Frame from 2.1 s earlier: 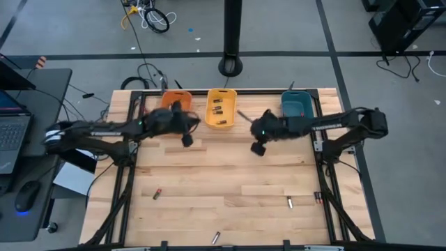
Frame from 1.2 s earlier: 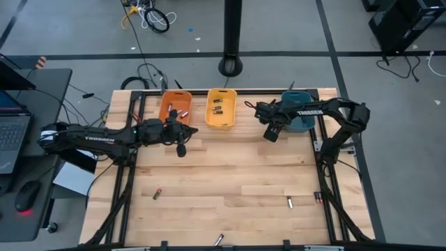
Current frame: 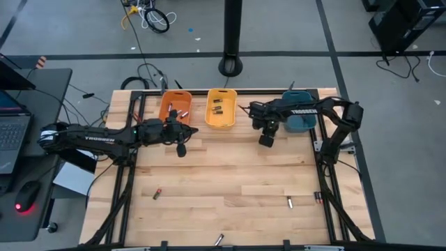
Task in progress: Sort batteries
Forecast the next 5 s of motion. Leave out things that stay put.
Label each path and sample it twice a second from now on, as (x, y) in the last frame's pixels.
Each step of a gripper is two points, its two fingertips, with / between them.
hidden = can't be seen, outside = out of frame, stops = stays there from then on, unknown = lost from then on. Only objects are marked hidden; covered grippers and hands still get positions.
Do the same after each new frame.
black and copper battery: hidden hidden hidden (216, 141) (223, 144) (231, 144) (231, 121) hidden hidden (226, 116) (226, 117)
robot's left gripper: (198, 129)/(198, 130) (201, 132)/(201, 133) (202, 138)/(201, 142) (206, 134)/(205, 147) (202, 146)/(201, 158) (200, 146)/(200, 156) (200, 133)/(201, 140) (200, 119)/(200, 119) (197, 113)/(197, 113) stops
robot's right gripper: (267, 135)/(268, 133) (233, 143)/(233, 141) (215, 143)/(215, 140) (215, 142)/(215, 140) (222, 145)/(222, 143) (232, 147)/(232, 145) (230, 117)/(230, 115) (223, 107)/(224, 105) (223, 112)/(224, 110) stops

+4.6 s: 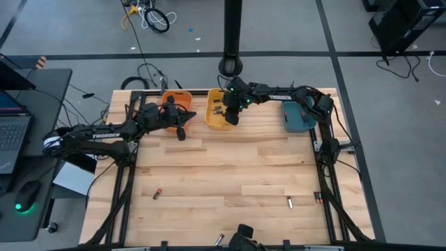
yellow bin: (221, 109) (221, 109) (221, 109) (221, 109) (221, 109) (221, 109) (221, 109) (232, 111) stops
black and copper battery: (226, 116) (226, 117) (226, 117) (226, 117) (226, 117) (226, 117) (226, 117) (238, 117) (241, 119) stops
robot's left gripper: (196, 113)/(196, 113) (196, 113)/(196, 113) (196, 116)/(196, 116) (196, 116)/(196, 116) (196, 115)/(196, 115) (193, 108)/(194, 109) stops
robot's right gripper: (225, 114)/(226, 111) (227, 109)/(228, 107) (245, 131)/(245, 131) (274, 166)/(274, 165) (250, 151)/(251, 150) (240, 102)/(244, 100) (231, 105)/(236, 103) (236, 103)/(236, 103) (233, 96)/(233, 96) (229, 95)/(229, 94) (228, 94)/(228, 94)

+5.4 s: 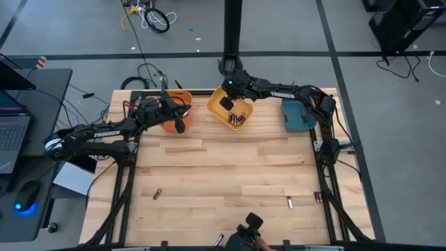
black and copper battery: (240, 119) (240, 121) (236, 122) (233, 122) (233, 122) hidden (230, 119) stops
robot's left gripper: (191, 106)/(191, 106) (191, 106)/(191, 106) (191, 106)/(191, 106) (191, 106)/(191, 106) (191, 106)/(191, 107) (194, 112)/(194, 112) (194, 113)/(194, 113) (194, 114)/(195, 114) (195, 116)/(195, 116) stops
robot's right gripper: (229, 91)/(229, 91) (235, 93)/(235, 93) (242, 98)/(242, 98) (236, 89)/(239, 88) (237, 119)/(237, 119) (234, 129)/(234, 129) (234, 139)/(234, 139) (266, 171)/(266, 170) (284, 195)/(289, 189) (285, 203)/(293, 199) (288, 199)/(292, 197)

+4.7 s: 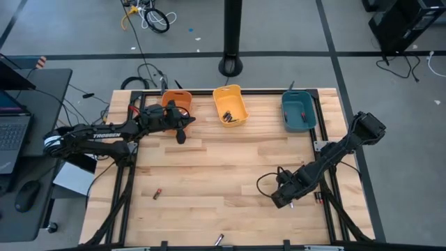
silver battery: (290, 202) (291, 203) hidden (224, 135) (224, 135) (218, 146) (205, 162) (198, 169) hidden hidden hidden
robot's left gripper: (196, 119)/(196, 119) (196, 119)/(196, 120) (194, 122)/(194, 122) (200, 135)/(199, 139) (221, 133)/(218, 145) (227, 138)/(225, 147) (226, 144)/(226, 144) (210, 156)/(210, 157) (198, 162)/(198, 169) stops
robot's right gripper: (286, 201)/(293, 198) (286, 198)/(288, 197) (258, 170)/(259, 169) (226, 136)/(226, 134) (224, 137)/(225, 134) (225, 137)/(225, 135) (225, 135)/(225, 134) (230, 141)/(231, 138) stops

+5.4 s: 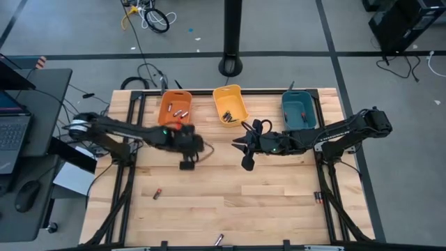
robot's left gripper: (197, 148)/(197, 150) (170, 114)/(171, 115) (173, 117)/(174, 118) (177, 107)/(181, 111) (179, 131)/(180, 132) (172, 167)/(172, 167) (160, 190)/(161, 191) (155, 193)/(161, 197) (159, 194)/(161, 195) (184, 172)/(185, 173) (215, 146)/(216, 148)
robot's right gripper: (232, 145)/(233, 141) (233, 146)/(234, 142) (233, 146)/(234, 142) (233, 146)/(234, 143) (237, 143)/(237, 143) (227, 156)/(227, 156) (219, 154)/(219, 153) (219, 152)/(219, 151) (219, 152)/(219, 151) (221, 153)/(221, 153) (235, 147)/(235, 146)

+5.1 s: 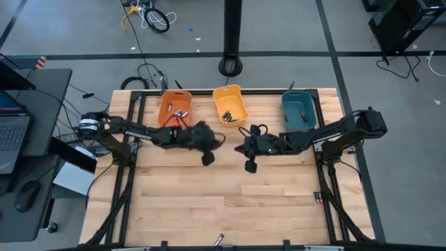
red and black battery: hidden (221, 146) (222, 149) (224, 149) (225, 149) (226, 149) (226, 149) (226, 149) (231, 143) (236, 135) (240, 130)
robot's left gripper: (219, 144)/(220, 145) (224, 146)/(223, 148) (224, 148)/(224, 150) (227, 149)/(226, 151) (228, 150)/(227, 152) (228, 149)/(228, 151) (228, 148)/(228, 151) (229, 147)/(227, 155) (229, 145)/(228, 153) stops
robot's right gripper: (235, 150)/(235, 149) (228, 153)/(229, 150) (225, 152)/(227, 145) (224, 153)/(226, 146) (225, 151)/(225, 148) (225, 151)/(225, 149) (225, 151)/(225, 148) (225, 150)/(225, 147) (226, 149)/(226, 146) (226, 147)/(226, 144) (246, 123)/(247, 121)

